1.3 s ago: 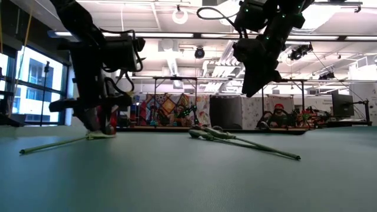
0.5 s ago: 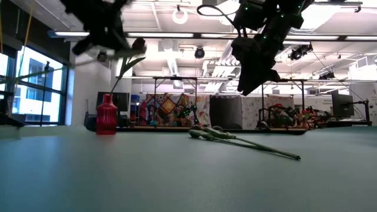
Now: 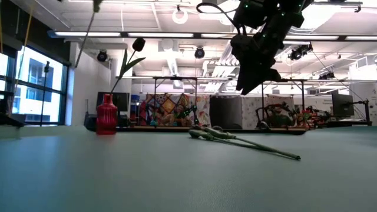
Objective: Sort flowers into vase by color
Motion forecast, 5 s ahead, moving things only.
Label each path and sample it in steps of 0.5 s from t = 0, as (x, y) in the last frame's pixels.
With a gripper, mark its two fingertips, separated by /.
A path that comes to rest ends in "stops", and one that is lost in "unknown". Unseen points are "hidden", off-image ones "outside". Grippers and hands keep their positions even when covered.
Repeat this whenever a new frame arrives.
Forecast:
dark tulip with green stem: (91, 20) (100, 28) (109, 36) (116, 44) (117, 50) (118, 58) (115, 68) (113, 72) stops
dark tulip with green stem: (229, 138) (229, 138) (229, 138) (229, 138) (229, 138) (229, 138) (229, 138) (229, 138) (229, 138) (230, 138) (226, 131)
robot's left gripper: outside outside (125, 14)/(125, 14) (125, 23)/(125, 23) (130, 33)/(130, 33) (129, 37)/(129, 37) (126, 51)/(126, 50) (116, 52)/(123, 50) (102, 19)/(107, 13) (92, 37)/(96, 30) (92, 45)/(96, 39)
robot's right gripper: (239, 91)/(243, 95) (233, 88)/(237, 92) (233, 85)/(237, 90) (235, 84)/(238, 88) (235, 85)/(239, 89) (235, 85)/(239, 89) (235, 85)/(239, 89) (229, 82)/(235, 87) (215, 111)/(221, 115) (216, 129)/(223, 133) (215, 135)/(216, 136)

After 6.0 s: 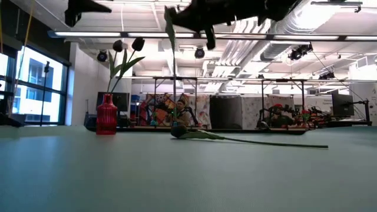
dark tulip with green stem: (173, 52) (171, 27) (170, 9) (159, 2) (135, 13) (111, 24) (97, 33) (99, 39) (101, 45) (102, 57) (103, 69)
robot's left gripper: (113, 14)/(115, 5) outside outside outside outside (122, 2)/(122, 2) (100, 32)/(100, 32) (100, 34)/(100, 34) (105, 44)/(105, 44) (107, 55)/(108, 55) (104, 67)/(112, 65)
robot's right gripper: (171, 25)/(171, 25) outside outside outside outside (172, 6)/(175, 13) (177, 19)/(179, 25) (178, 21)/(180, 27) (181, 28)/(183, 33) (183, 54)/(186, 58) (184, 80)/(188, 83)

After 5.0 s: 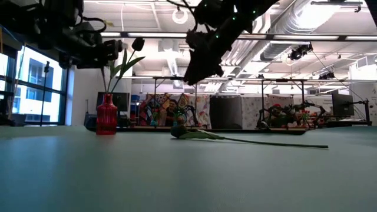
dark tulip with green stem: (236, 139) (236, 139) (236, 139) (232, 139) (228, 139) (187, 94) (156, 51) (144, 28) (140, 21) (141, 23) (146, 24)
robot's left gripper: (104, 67)/(112, 65) (103, 66)/(112, 64) (101, 76)/(111, 74) (102, 78)/(111, 75) (106, 79)/(114, 74) (106, 48)/(111, 39) (111, 27)/(113, 16) (121, 2)/outside outside outside outside
robot's right gripper: (184, 80)/(188, 83) (196, 112)/(200, 114) (209, 124)/(213, 127) (220, 140)/(225, 141) (220, 144)/(221, 145) (171, 91)/(171, 91) (149, 47)/(149, 47) (141, 23)/(141, 23) (136, 9)/(136, 9) stops

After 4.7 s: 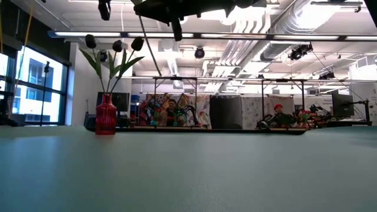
dark tulip with green stem: (142, 24) (148, 24) (147, 20) (147, 21) (147, 16) (134, 17) (111, 29) (105, 32) (106, 37) (109, 38) (110, 39)
robot's left gripper: outside outside outside outside outside outside (113, 0)/(113, 0) (109, 6)/(109, 6) (111, 14)/(111, 14) (113, 11)/(113, 11) (112, 11)/(112, 11)
robot's right gripper: (135, 10)/(135, 10) (138, 4)/(138, 4) (139, 0)/(139, 0) (139, 2)/(139, 2) (140, 2)/(140, 2) (150, 3)/(152, 12) (164, 25)/(169, 36) stops

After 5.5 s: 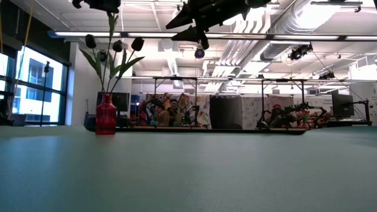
dark tulip with green stem: (111, 40) (110, 41) (108, 42) (110, 40) (107, 41) (110, 58) (110, 71) (103, 67) stops
robot's left gripper: (119, 14)/(119, 14) (115, 18)/(115, 18) (114, 16)/(114, 16) (115, 13)/(115, 13) (115, 15)/(115, 15) (118, 35)/(118, 35) (113, 51)/(117, 50) (107, 46)/(114, 42) outside outside outside
robot's right gripper: (167, 28)/(171, 38) (168, 30)/(172, 40) (168, 31)/(173, 41) (168, 32)/(173, 41) (169, 33)/(174, 42) (169, 33)/(174, 42) (171, 38)/(176, 47) (177, 47)/(183, 56) (193, 21)/(198, 29) outside outside

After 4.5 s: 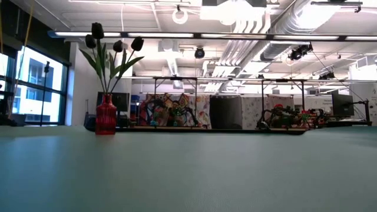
robot's left gripper: outside outside (125, 2)/(125, 2) (128, 15)/(128, 15) (102, 16)/(102, 16) (103, 30)/(103, 30) (96, 35)/(96, 35) (92, 40)/(92, 40) (92, 42)/(92, 42) (91, 42)/(91, 42) (97, 49)/(97, 49)
robot's right gripper: outside outside (256, 8)/(256, 8) (267, 13)/(267, 13) (269, 15)/(269, 15) (273, 15)/(273, 15) (276, 32)/(276, 32) (276, 42)/(276, 42) (276, 40)/(276, 40) (287, 35)/(287, 35) (288, 44)/(288, 44)

